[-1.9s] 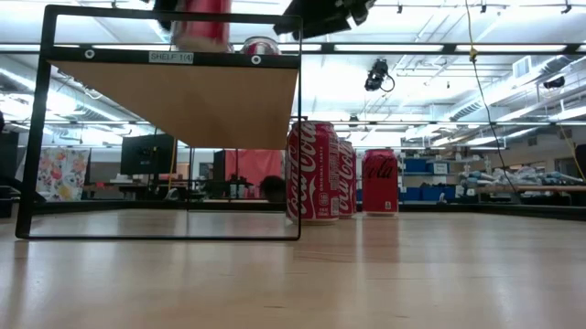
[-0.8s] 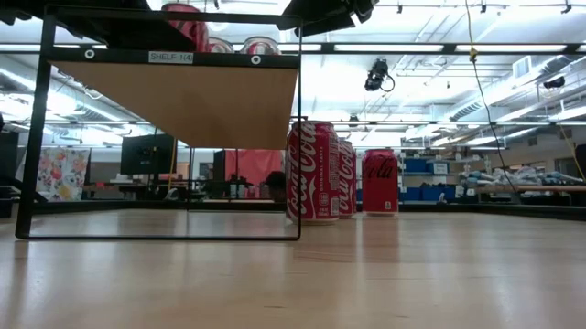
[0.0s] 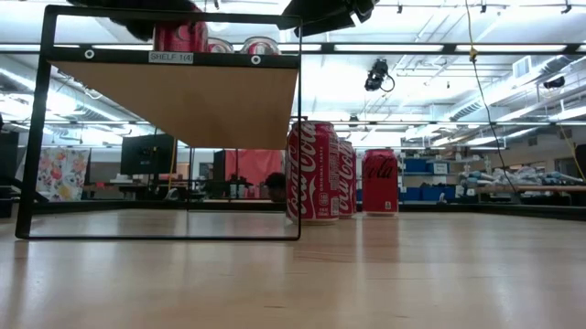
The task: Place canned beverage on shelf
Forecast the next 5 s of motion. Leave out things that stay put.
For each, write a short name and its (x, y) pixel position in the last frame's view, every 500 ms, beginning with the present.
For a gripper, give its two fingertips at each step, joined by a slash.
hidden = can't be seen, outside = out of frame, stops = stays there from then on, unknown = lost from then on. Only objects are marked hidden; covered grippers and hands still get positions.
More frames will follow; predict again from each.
red Coke Zero can with black lettering: (179, 42) (179, 42) (179, 42) (190, 46) (198, 49) stops
red Coke Zero can with black lettering: (380, 183) (380, 183) (380, 183) (380, 183) (380, 183) (380, 183) (380, 183) (380, 183) (380, 183) (384, 179) (397, 162)
robot's left gripper: (199, 28)/(192, 8) outside (147, 35)/(132, 14) (158, 54)/(153, 46) (168, 73)/(166, 71) (148, 38)/(134, 26) (153, 17)/(138, 3) stops
robot's right gripper: (280, 27)/(298, 35) (280, 27)/(298, 35) (278, 24)/(296, 33) (278, 25)/(296, 32) (282, 29)/(298, 35) (324, 84)/(335, 86) (354, 107)/(366, 102) (354, 145)/(373, 141) (362, 161)/(382, 159) (370, 161)/(375, 163) (397, 131)/(374, 136)

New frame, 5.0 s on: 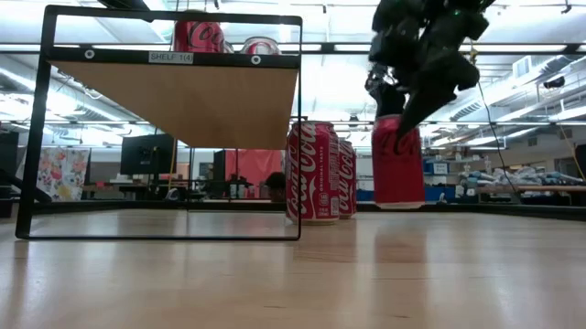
red Coke Zero can with black lettering: (397, 162) (391, 165) (387, 168) (383, 171) (375, 174) (372, 174) (370, 174) stops
robot's right gripper: (397, 131)/(374, 136) (398, 120)/(360, 125) (386, 117)/(350, 119) (408, 128)/(377, 114) (418, 142)/(410, 121) (403, 162)/(411, 157) (402, 171)/(416, 151) (390, 172)/(399, 167) (390, 166)/(402, 146) (398, 196)/(409, 183) (373, 179)/(389, 181)

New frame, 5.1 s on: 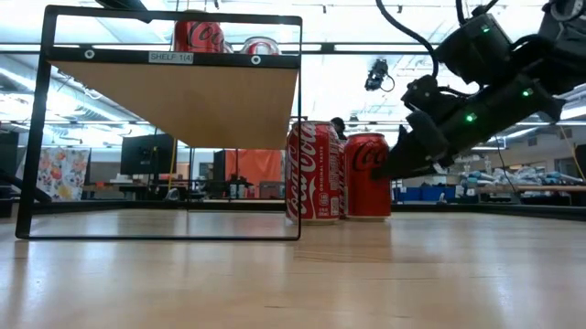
red Coke Zero can with black lettering: (367, 177) (367, 177) (367, 177) (358, 149) (351, 97) (327, 50) (256, 34) (249, 44) (249, 47) (256, 47) (256, 47)
robot's left gripper: (150, 20)/(134, 6) (150, 20)/(134, 6) (150, 20)/(134, 6) (149, 20)/(133, 6) (149, 21)/(133, 6) (145, 27)/(129, 14) (145, 26)/(129, 14) (145, 26)/(130, 12) (144, 60)/(134, 58) stops
robot's right gripper: (369, 175)/(384, 179) (356, 159)/(371, 165) (351, 160)/(368, 168) (337, 181)/(353, 183) (348, 142)/(358, 150) (305, 35)/(310, 56) (235, 50)/(245, 66) (229, 59)/(239, 78) (231, 58)/(242, 75) (238, 36)/(251, 54) (229, 9)/(245, 29)

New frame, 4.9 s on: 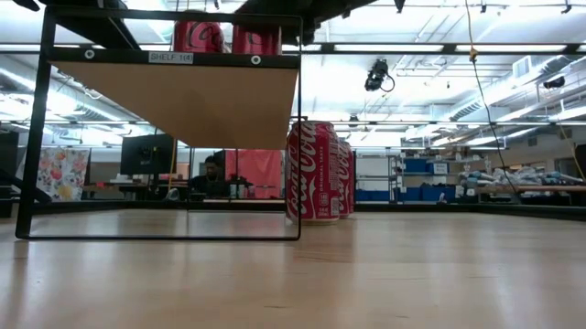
robot's right gripper: (233, 20)/(247, 38) outside outside/(261, 2) (251, 0)/(248, 14) outside (294, 59)/(296, 63) (281, 80)/(281, 77) (280, 76)/(290, 80) (261, 50)/(284, 68) (264, 79)/(282, 80) (268, 79)/(274, 76)

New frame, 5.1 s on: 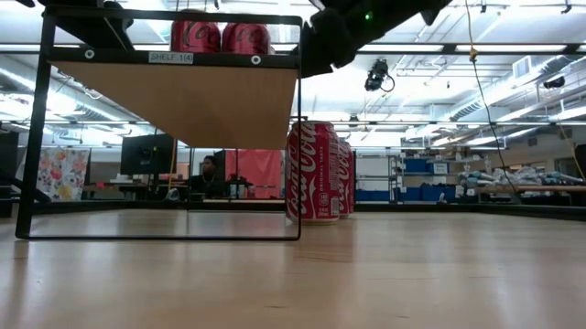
robot's left gripper: (142, 70)/(129, 64) (142, 70)/(129, 64) (143, 68)/(130, 62) (145, 66)/(132, 59) (144, 66)/(131, 58) (148, 64)/(137, 56) (162, 69)/(163, 60) (168, 81)/(170, 77) (144, 66)/(137, 56) stops
robot's right gripper: (268, 80)/(272, 78) (265, 74)/(263, 79) (264, 68)/(273, 73) (249, 50)/(270, 59) (271, 47)/(292, 46) (253, 58)/(270, 64) (252, 56)/(272, 60) (265, 56)/(282, 60) (313, 96)/(325, 96) (343, 142)/(345, 141) (330, 162)/(326, 164)

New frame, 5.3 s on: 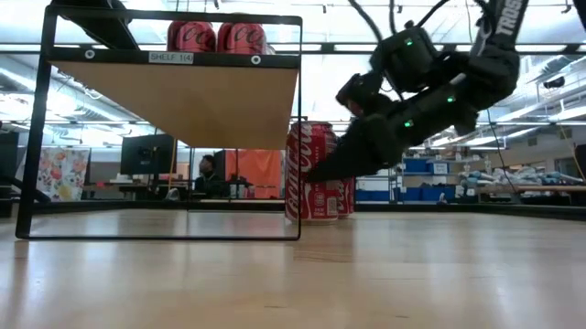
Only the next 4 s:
red Coca-Cola can with white lettering: (312, 173) (321, 173) (359, 171) (359, 169) (362, 170) (358, 171) (341, 173) stops
robot's right gripper: (305, 177)/(304, 176) (303, 181)/(321, 186) (335, 178)/(359, 180) (333, 165)/(347, 163) (407, 184)/(415, 168) (377, 174)/(380, 171) (380, 176)/(398, 160) (381, 177)/(376, 185) (367, 174)/(382, 164)

